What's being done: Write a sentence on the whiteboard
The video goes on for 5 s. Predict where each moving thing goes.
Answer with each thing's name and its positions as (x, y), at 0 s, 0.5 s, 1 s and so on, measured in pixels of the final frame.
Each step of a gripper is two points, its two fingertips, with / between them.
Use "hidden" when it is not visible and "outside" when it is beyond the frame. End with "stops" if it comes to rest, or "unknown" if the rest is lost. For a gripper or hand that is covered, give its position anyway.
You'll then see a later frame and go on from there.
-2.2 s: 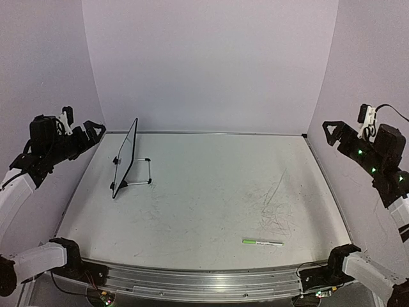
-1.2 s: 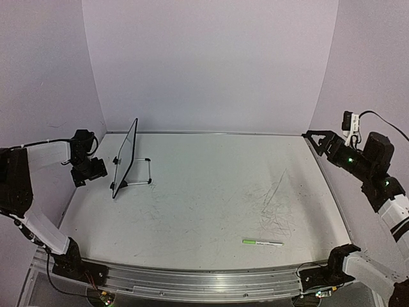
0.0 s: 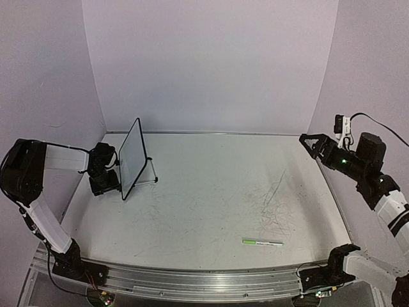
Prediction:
small whiteboard on stand: (133, 160) (149, 160) (150, 159) (150, 159) (152, 159) (157, 157) (163, 153) stops
robot's left gripper: (103, 192)/(116, 188) (133, 199)/(147, 194) (146, 200)/(163, 196) (124, 188)/(135, 184) (135, 192)/(144, 190) (155, 191)/(163, 189) (155, 195)/(167, 193) (121, 171)/(142, 166) (111, 164)/(133, 160) (104, 162)/(126, 159) (100, 162)/(123, 159)
robot's right gripper: (300, 138)/(312, 146) (277, 145)/(290, 152) (228, 173)/(247, 176) (214, 179)/(235, 181) (213, 158)/(236, 161) (219, 158)/(243, 161) (191, 167)/(213, 169) (166, 183)/(181, 185) (168, 180)/(180, 182) (172, 181)/(178, 182) (179, 182)/(182, 182)

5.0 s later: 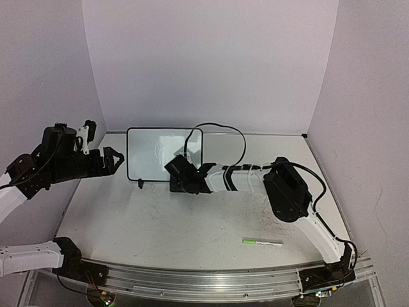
small whiteboard on stand: (165, 155) (191, 166) (218, 177) (229, 181) (230, 182) (230, 182) (226, 182) (221, 183) stops
robot's left gripper: (100, 162)/(123, 159) (96, 164)/(118, 157) (104, 173)/(126, 165) (113, 180)/(134, 170) (115, 183)/(135, 172) (116, 183)/(136, 172) (118, 183)/(138, 172) (120, 183)/(140, 173) (123, 184)/(144, 176) (122, 183)/(143, 175) (121, 181)/(142, 173)
robot's right gripper: (179, 182)/(182, 182) (211, 194)/(213, 193) (243, 207)/(246, 206) (239, 205)/(250, 205) (271, 170)/(289, 176) (285, 175)/(301, 182) (265, 179)/(280, 183) (274, 183)/(293, 189) (253, 236)/(271, 232) (263, 232)/(280, 244) (267, 237)/(278, 250)

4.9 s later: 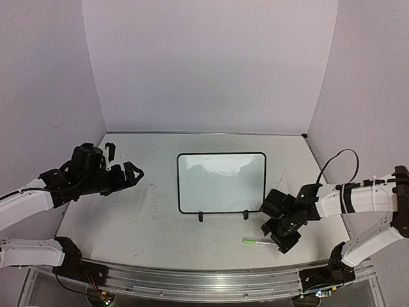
white marker pen: (264, 242) (265, 245) (265, 247) (265, 247) (267, 238) (247, 207) (213, 178) (200, 163) (196, 168) (197, 167) (207, 160)
green marker cap: (249, 242) (250, 247) (252, 253) (252, 254) (255, 247) (237, 221) (205, 198) (191, 185) (188, 190) stops
robot's left gripper: (122, 182)/(142, 174) (122, 181)/(141, 172) (122, 180)/(142, 172) (123, 182)/(142, 173) (126, 184)/(145, 175) (147, 175)/(159, 167) (180, 185)/(187, 184) (188, 187)/(193, 188) (189, 181)/(193, 183) (190, 183)/(193, 184) (193, 185)/(194, 185)
robot's right gripper: (266, 235)/(279, 249) (269, 239)/(275, 247) (271, 242)/(273, 245) (269, 241)/(272, 246) (272, 237)/(273, 238) (259, 179)/(259, 179) (208, 164)/(208, 164) (203, 151)/(203, 151) (200, 157)/(200, 157) (200, 156)/(201, 156) (204, 155)/(205, 156)

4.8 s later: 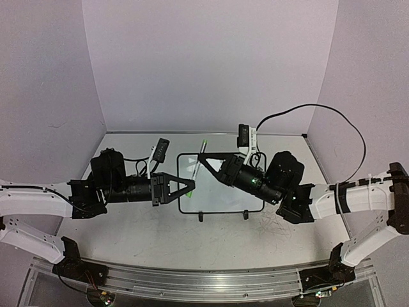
white marker pen: (197, 167) (218, 153) (239, 139) (257, 128) (257, 130) (257, 133) (259, 135) (262, 136) (264, 137) (260, 141) (244, 148)
robot's left gripper: (193, 184)/(193, 185) (190, 197)/(191, 198) (160, 188)/(162, 188) (136, 200)/(138, 200) (134, 204)/(141, 203) (136, 199)/(153, 196) (176, 220)/(196, 223) (198, 220)/(217, 226) (207, 219)/(226, 225) (206, 223)/(226, 230) (196, 166)/(211, 168)
robot's right gripper: (200, 156)/(201, 156) (232, 131)/(233, 132) (260, 114)/(261, 115) (262, 119)/(263, 120) (261, 124)/(262, 125) (262, 125)/(262, 126) (262, 126)/(263, 126) (271, 124)/(271, 124) (269, 129)/(270, 129) (270, 130)/(270, 130) (244, 142)/(244, 142)

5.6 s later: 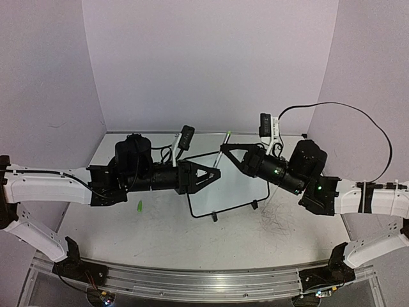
white marker pen: (219, 157) (215, 159) (205, 168) (208, 187) (203, 193) (203, 200) (202, 204) (202, 207) (203, 206) (224, 195) (255, 173)
robot's left gripper: (212, 172)/(219, 174) (213, 172)/(214, 173) (202, 184)/(203, 185) (202, 203)/(202, 205) (197, 206)/(198, 208) (194, 216)/(194, 217) (192, 221)/(192, 222) (192, 222)/(192, 224) (192, 222)/(192, 224) (185, 201)/(195, 216) (166, 179)/(186, 188)
robot's right gripper: (223, 147)/(223, 147) (220, 147)/(220, 147) (217, 155)/(227, 158) (217, 170)/(231, 163) (229, 172)/(239, 161) (201, 197)/(205, 192) (197, 215)/(197, 212) (193, 216)/(193, 215) (194, 215)/(194, 215) (212, 205)/(212, 204) (255, 173)/(256, 173)

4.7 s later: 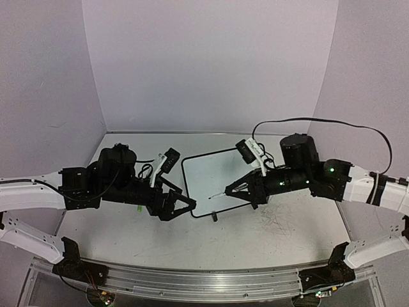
white marker pen: (231, 191) (267, 164) (268, 165) (263, 162) (252, 162) (238, 162) (241, 163) (241, 168) (216, 170) (209, 175) (210, 172)
robot's left gripper: (181, 192)/(195, 206) (157, 177)/(180, 182) (143, 186)/(166, 181) (138, 190)/(158, 179) (153, 182)/(170, 177) (166, 181)/(179, 177) (168, 179)/(179, 175) (178, 174)/(186, 173) (183, 177)/(188, 176) (185, 178)/(187, 178) (187, 179)/(189, 179)
robot's right gripper: (227, 192)/(227, 191) (264, 161)/(265, 161) (263, 164)/(264, 164) (257, 163)/(259, 162) (245, 158)/(247, 158) (228, 166)/(229, 165) (239, 163)/(241, 162) (236, 166)/(238, 166) (211, 167)/(212, 166) (202, 173)/(203, 172) (205, 168)/(206, 167)

